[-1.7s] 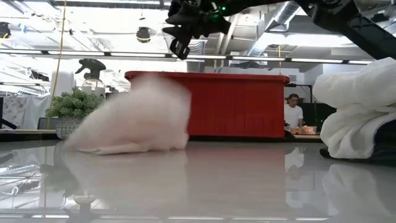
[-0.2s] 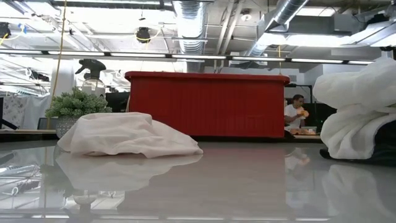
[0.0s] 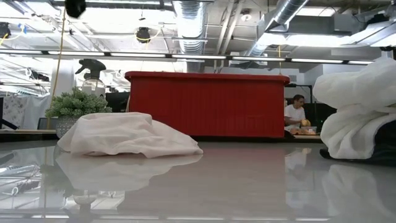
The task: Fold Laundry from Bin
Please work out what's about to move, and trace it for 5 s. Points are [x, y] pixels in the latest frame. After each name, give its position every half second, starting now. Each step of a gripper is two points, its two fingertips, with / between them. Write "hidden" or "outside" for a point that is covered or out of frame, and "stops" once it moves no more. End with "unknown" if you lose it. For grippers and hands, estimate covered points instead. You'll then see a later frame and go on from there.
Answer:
pale pink underwear with tag: [126, 136] [126, 136] [126, 136] [126, 136] [126, 136] [126, 137] [134, 131] [173, 104] [189, 139] stops
robot's left gripper: outside [115, 26]/[116, 8] [117, 50]/[120, 34] [115, 62]/[116, 49] [113, 62]/[112, 50] [114, 63]/[114, 52] [114, 64]/[116, 54] [125, 58]/[128, 48] [123, 83]/[126, 72] [126, 90]/[126, 81] [123, 93]/[124, 83]
robot's right gripper: outside outside [179, 40]/[177, 63] [141, 109]/[147, 122] [149, 106]/[155, 115] [169, 134]/[172, 136] [171, 129]/[171, 129] [174, 56]/[174, 56] [190, 91]/[185, 93] [175, 88]/[171, 94] [164, 129]/[172, 134]

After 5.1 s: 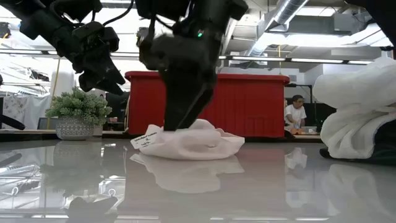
pale pink underwear with tag: [189, 140] [183, 136] [151, 74] [148, 84] [146, 93] [146, 99] [149, 102] [159, 121] [146, 134] [133, 138] [133, 138]
robot's left gripper: [123, 93]/[124, 83] [125, 90]/[127, 80] [126, 90]/[128, 81] [126, 90]/[128, 82] [121, 95]/[123, 87] [117, 99]/[118, 93] [109, 106]/[110, 102] [110, 105]/[112, 103] [119, 99]/[121, 94] [116, 101]/[118, 98] [114, 103]/[116, 99]
robot's right gripper: [164, 140]/[175, 142] [164, 130]/[164, 131] [155, 5]/[155, 5] [196, 2]/[196, 2] [151, 10]/[152, 10] [145, 29]/[145, 29] [155, 7]/[155, 7] [150, 91]/[147, 97] [181, 68]/[188, 82] [170, 101]/[187, 104] [163, 123]/[183, 126]

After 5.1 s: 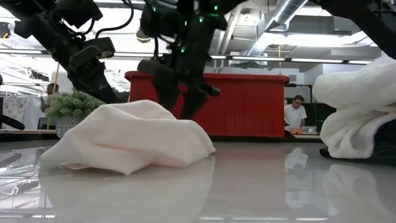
pale pink underwear with tag: [133, 138] [131, 138] [150, 112] [139, 121] [127, 134] [127, 134] [132, 131] [155, 106] [164, 61] [149, 61] [134, 62]
robot's left gripper: [114, 103]/[116, 100] [114, 103]/[116, 100] [112, 103]/[115, 101] [103, 107]/[105, 106] [115, 102]/[120, 96] [114, 109]/[119, 103] [114, 110]/[118, 104] [111, 107]/[115, 101] [112, 105]/[116, 99] [110, 107]/[115, 100] [93, 113]/[98, 106]
robot's right gripper: [160, 126]/[180, 129] [164, 133]/[166, 133] [160, 59]/[160, 59] [126, 69]/[134, 80] [158, 115]/[167, 117] [153, 130]/[159, 131] [157, 142]/[157, 142] [169, 62]/[170, 62] outside outside [147, 17]/[147, 17]

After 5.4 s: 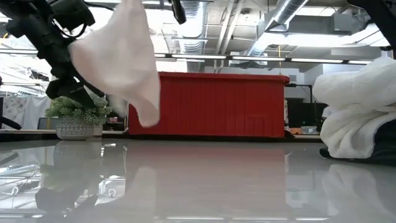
pale pink underwear with tag: [123, 62] [146, 100] [170, 138] [170, 138] [171, 138] [172, 137] [177, 135] [182, 133] [186, 133] [189, 133] [192, 136]
robot's left gripper: [95, 106]/[103, 96] [93, 107]/[102, 98] [96, 106]/[104, 97] [112, 87]/[111, 74] [97, 92]/[99, 75] [97, 92]/[101, 75] [101, 95]/[104, 81] [100, 135]/[115, 125] [118, 149]/[131, 140] [72, 164]/[74, 162] [130, 100]/[138, 88]
robot's right gripper: outside [173, 76]/[174, 76] [228, 94]/[230, 98] [183, 78]/[185, 83] [153, 122]/[156, 125] [153, 148]/[155, 148] [168, 119]/[168, 119] [172, 104]/[173, 104] [176, 106]/[176, 106] [186, 103]/[186, 103] [199, 89]/[200, 92]

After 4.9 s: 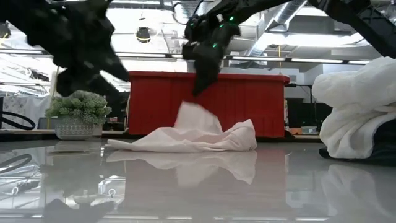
pale pink underwear with tag: [191, 134] [193, 140] [194, 141] [182, 142] [165, 145] [165, 147] [165, 147] [165, 147] [183, 143] [191, 138] [186, 135]
robot's left gripper: [117, 101]/[125, 87] [153, 142]/[162, 131] [143, 158]/[150, 146] [135, 164]/[139, 152] [91, 173]/[83, 157] [154, 83]/[154, 65] [130, 106]/[130, 92] [125, 108]/[125, 95] [126, 110]/[127, 99] [129, 142]/[132, 135] [131, 140]/[133, 133]
robot's right gripper: [192, 97]/[193, 99] [239, 78]/[238, 84] [242, 120]/[243, 121] [248, 155]/[248, 155] [251, 149]/[252, 149] [229, 93]/[229, 94] [188, 113]/[193, 117] [192, 147]/[199, 148] [195, 137]/[196, 137] [190, 120]/[191, 121] [169, 110]/[170, 111]

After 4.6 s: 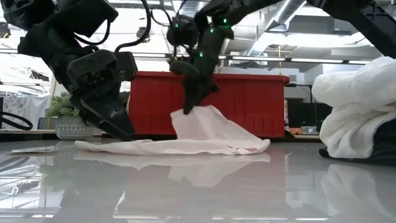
pale pink underwear with tag: [192, 136] [184, 135] [176, 133] [166, 142] [164, 146] [164, 146] [161, 146] [158, 146] [160, 143] [170, 136] [176, 133]
robot's left gripper: [130, 141]/[132, 134] [131, 140]/[133, 133] [133, 138]/[136, 132] [134, 138]/[136, 131] [117, 86]/[116, 77] [110, 70]/[110, 62] [106, 75]/[106, 69] [105, 75]/[107, 69] [104, 76]/[105, 71] [105, 76]/[107, 71] [102, 78]/[104, 74]
robot's right gripper: [186, 117]/[187, 117] [166, 109]/[167, 109] [153, 104]/[156, 107] [148, 109]/[154, 116] [161, 106]/[163, 115] [108, 99]/[113, 103] [68, 132]/[87, 131] [84, 172]/[99, 165] [104, 144]/[105, 144] [132, 113]/[133, 113] [149, 111]/[149, 111]

